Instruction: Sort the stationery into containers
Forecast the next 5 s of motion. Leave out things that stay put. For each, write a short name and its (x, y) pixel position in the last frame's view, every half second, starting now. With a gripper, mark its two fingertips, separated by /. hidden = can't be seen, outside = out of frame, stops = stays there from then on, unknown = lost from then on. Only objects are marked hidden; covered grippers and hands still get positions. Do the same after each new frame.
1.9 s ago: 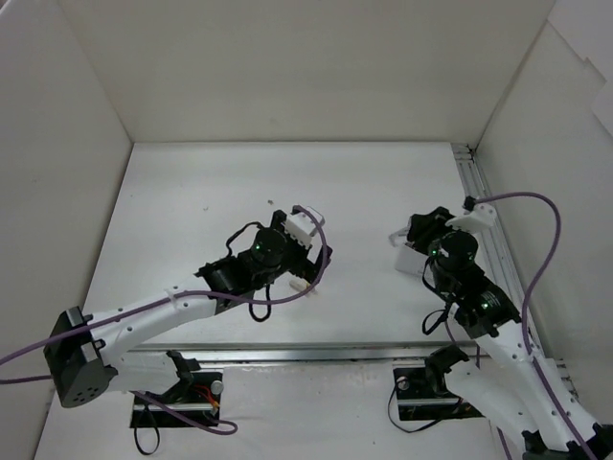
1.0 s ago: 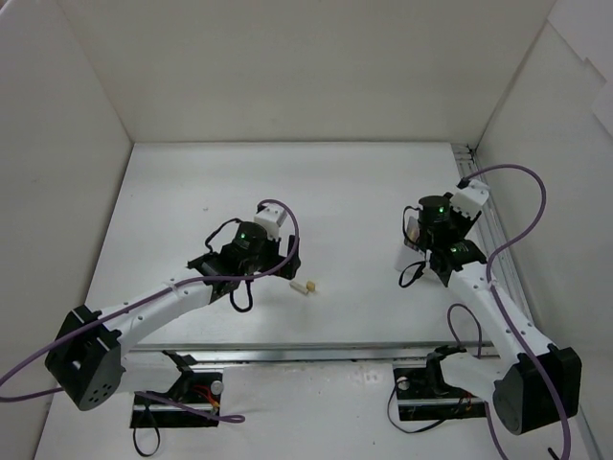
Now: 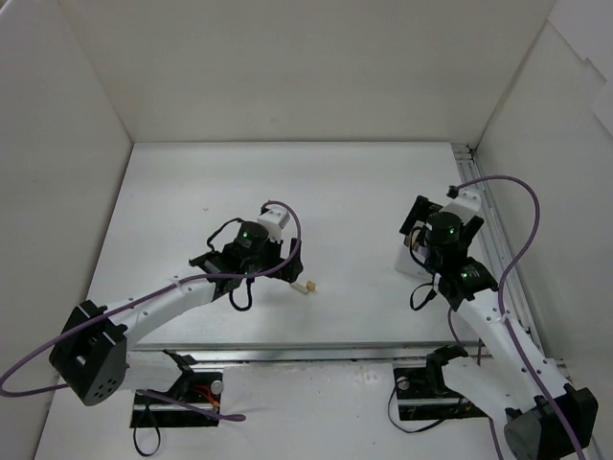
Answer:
small tan eraser: (311, 286) (311, 286) hidden hidden hidden hidden hidden hidden (442, 257) stops
robot's left gripper: (273, 257)/(301, 267) (238, 258)/(269, 259) (223, 269)/(255, 267) (225, 270)/(257, 268) (229, 269)/(261, 268) (235, 268)/(265, 268) (254, 268)/(284, 270) (263, 267)/(293, 270) (272, 268)/(301, 274) (280, 271)/(308, 279) (289, 278)/(313, 285)
robot's right gripper: (413, 216)/(447, 229) (318, 266)/(347, 250) (300, 276)/(317, 268) (307, 280)/(315, 276) (309, 281)/(314, 280) (346, 253)/(348, 252) (468, 246)/(470, 247) (463, 246)/(465, 248) (445, 244)/(452, 249) (443, 231)/(471, 253) (444, 232)/(473, 254)

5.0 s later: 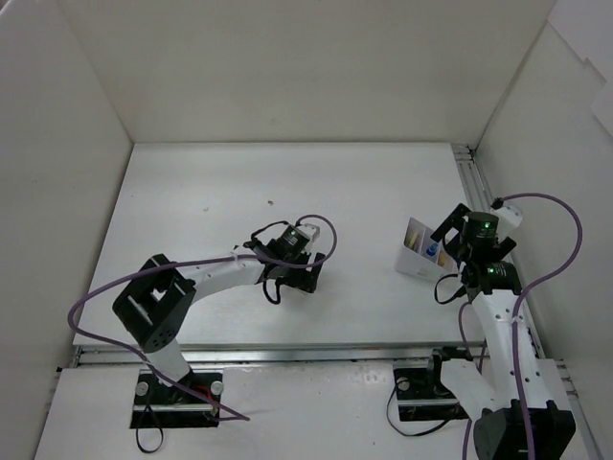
white stick eraser: hidden (299, 287) (303, 293) (302, 278) (300, 239) hidden hidden hidden hidden hidden hidden
robot's left gripper: (290, 278)/(314, 286) (289, 283)/(309, 284) (304, 287)/(304, 287) (304, 275)/(305, 275) (299, 228)/(300, 228) (299, 226)/(300, 226) (294, 228)/(305, 229) (244, 229)/(276, 227) (223, 242)/(255, 236) stops
robot's right gripper: (444, 232)/(473, 254) (443, 233)/(472, 255) (442, 234)/(471, 255) (394, 243)/(427, 249) (316, 264)/(338, 254) (288, 250)/(311, 238) (297, 242)/(301, 240) (417, 229)/(422, 231) (461, 257)/(465, 260) (451, 252)/(455, 254) (448, 249)/(459, 256)

